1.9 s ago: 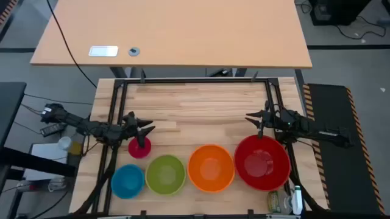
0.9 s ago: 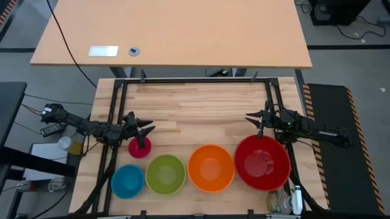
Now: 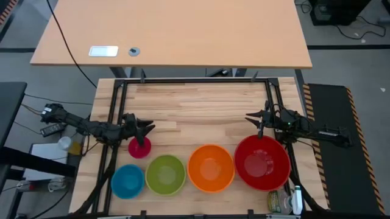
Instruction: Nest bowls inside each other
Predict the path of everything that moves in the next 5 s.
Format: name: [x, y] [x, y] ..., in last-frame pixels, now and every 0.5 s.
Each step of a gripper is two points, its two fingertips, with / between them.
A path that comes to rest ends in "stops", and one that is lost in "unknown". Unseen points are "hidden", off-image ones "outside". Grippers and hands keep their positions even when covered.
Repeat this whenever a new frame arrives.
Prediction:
orange bowl: [211, 168] [211, 168] [211, 168] [211, 168] [211, 168] [211, 168] [211, 168] [211, 168] [210, 164] [208, 151] [212, 143]
robot's left gripper: [153, 122]/[155, 126] [151, 114]/[153, 116] [151, 112]/[151, 112] [147, 107]/[147, 106] [149, 99]/[150, 101] [159, 103]/[162, 106] [160, 104]/[162, 107] [160, 105]/[163, 108] [160, 105]/[163, 107] [160, 105]/[163, 108] [162, 108]/[166, 113]
robot's right gripper: [245, 117]/[246, 115] [245, 117]/[246, 114] [245, 116]/[246, 113] [267, 89]/[266, 88] [246, 99]/[246, 98] [220, 126]/[220, 125] [210, 143]/[210, 139] [212, 149]/[212, 142] [212, 143]/[213, 141] [211, 132]/[211, 132] [211, 120]/[211, 120]

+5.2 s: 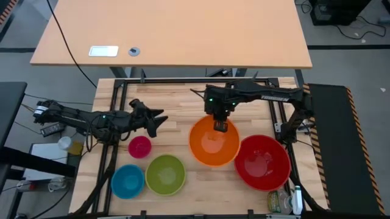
orange bowl: [214, 141] [231, 149] [249, 158] [261, 164] stops
green bowl: [165, 175] [165, 175] [165, 175] [165, 175] [165, 175] [165, 175] [165, 175] [166, 176] [167, 175] [167, 174] [185, 155]
robot's left gripper: [164, 111]/[168, 117] [173, 110]/[178, 118] [178, 117]/[182, 126] [179, 124]/[182, 133] [179, 128]/[181, 138] [169, 148]/[170, 156] [166, 154]/[166, 162] [167, 156]/[167, 159] [161, 153]/[161, 160] [162, 156]/[163, 158] [176, 142]/[176, 142]
robot's right gripper: [216, 120]/[216, 120] [244, 128]/[244, 128] [261, 139]/[261, 139] [259, 145]/[260, 143] [264, 145]/[265, 138] [252, 138]/[255, 129] [241, 136]/[243, 127] [239, 138]/[241, 129] [237, 138]/[239, 129] [230, 138]/[232, 129] [221, 137]/[224, 130]

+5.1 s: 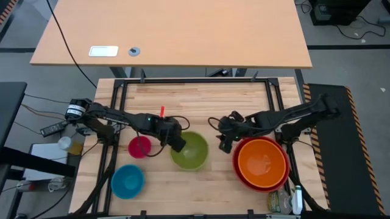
green bowl: [190, 151] [197, 141] [205, 134] [209, 136] [211, 136] [223, 130] [253, 140] [266, 156] [263, 164] stops
robot's left gripper: [176, 139]/[177, 140] [184, 130]/[184, 130] [188, 128]/[188, 128] [190, 125]/[197, 129] [189, 125]/[198, 130] [188, 124]/[196, 130] [188, 118]/[196, 125] [189, 118]/[196, 125] [190, 123]/[196, 130] [186, 120]/[192, 127] [164, 130]/[167, 140]
robot's right gripper: [217, 136]/[220, 129] [211, 125]/[215, 118] [211, 124]/[214, 119] [215, 119]/[216, 118] [216, 121]/[217, 119] [227, 115]/[228, 114] [251, 128]/[251, 126] [257, 142]/[257, 140] [257, 151]/[257, 149] [258, 154]/[256, 143] [255, 144]/[256, 131]

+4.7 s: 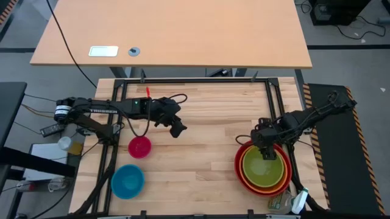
blue bowl: [127, 181] [127, 181] [127, 181] [127, 182] [127, 182] [151, 178] [194, 140] stops
robot's left gripper: [181, 120]/[186, 128] [151, 134]/[152, 144] [142, 164]/[136, 172] [146, 170]/[140, 177] [142, 172]/[140, 175] [154, 162]/[154, 163] [184, 132]/[184, 132] stops
robot's right gripper: [259, 150]/[258, 137] [253, 145]/[254, 133] [250, 142]/[252, 131] [244, 140]/[246, 129] [239, 143]/[241, 132] [239, 140]/[242, 129] [237, 138]/[241, 129] [260, 145]/[260, 136] [263, 147]/[264, 135] [265, 145]/[268, 134] [266, 144]/[267, 133]

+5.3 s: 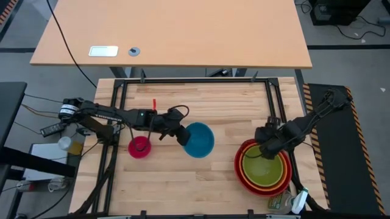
blue bowl: [198, 140] [203, 119] [204, 118] [205, 116] [215, 123] [238, 142] [254, 158] [263, 167] stops
robot's left gripper: [189, 131]/[189, 131] [191, 115]/[191, 115] [193, 109]/[193, 109] [193, 109]/[194, 110] [194, 114]/[201, 117] [203, 123]/[207, 130] [204, 123]/[206, 132] [195, 132]/[198, 141] [190, 133]/[192, 143] [175, 133]/[177, 144] [158, 135]/[158, 146]
robot's right gripper: [261, 143]/[263, 132] [223, 121]/[230, 113] [212, 113]/[220, 106] [215, 107]/[217, 105] [216, 108]/[216, 108] [231, 121]/[232, 120] [260, 149]/[260, 149] [261, 154]/[261, 154] [261, 157]/[261, 152] [263, 149]/[265, 140] [261, 147]/[263, 138]

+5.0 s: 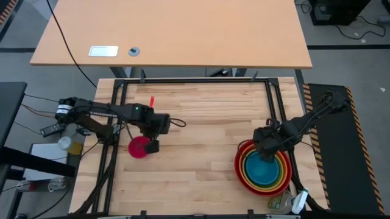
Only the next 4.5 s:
small pink bowl: [140, 147] [140, 146] [143, 144] [167, 129] [195, 109] [201, 108] [205, 108] [208, 115] [224, 134] [248, 155]
robot's left gripper: [158, 135]/[158, 146] [143, 129]/[142, 139] [140, 134]/[140, 136] [171, 123]/[172, 123] [187, 105]/[188, 105] [192, 104]/[193, 104] [196, 107]/[197, 108] [197, 108]/[204, 111] [200, 115]/[205, 124] [198, 112]/[204, 122]
robot's right gripper: [261, 147]/[263, 138] [254, 143]/[257, 134] [249, 142]/[252, 133] [225, 133]/[229, 125] [207, 112]/[213, 105] [206, 109]/[212, 103] [211, 103]/[213, 101] [211, 105]/[212, 104] [228, 126]/[228, 126] [257, 153]/[257, 153]

